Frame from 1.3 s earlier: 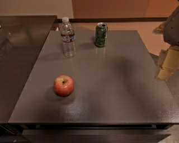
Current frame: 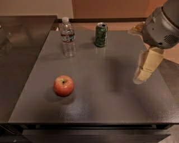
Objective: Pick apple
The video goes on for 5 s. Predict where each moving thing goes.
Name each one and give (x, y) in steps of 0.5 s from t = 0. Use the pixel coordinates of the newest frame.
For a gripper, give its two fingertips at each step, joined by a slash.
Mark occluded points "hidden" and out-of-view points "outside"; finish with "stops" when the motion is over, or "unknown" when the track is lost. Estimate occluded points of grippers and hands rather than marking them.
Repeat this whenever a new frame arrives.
red apple: (64, 86) (64, 86) (64, 86) (64, 86) (64, 86) (64, 86) (64, 86) (64, 86) (64, 86) (64, 81) (65, 68)
robot gripper: (137, 82)/(129, 32) (119, 84)/(109, 34) (104, 87)/(92, 38) (94, 91)/(81, 45) (86, 96)/(72, 51) (80, 99)/(65, 56) (76, 102)/(60, 60) (72, 104)/(58, 67) (68, 100)/(58, 74) (66, 93)/(58, 73) (67, 80)/(58, 59)

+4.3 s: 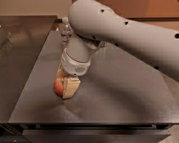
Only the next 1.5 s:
red apple: (64, 86) (65, 72) (66, 59) (67, 49)
robot gripper: (66, 97)/(58, 78) (67, 84)/(58, 63) (68, 71)/(59, 49) (69, 63)/(59, 40)

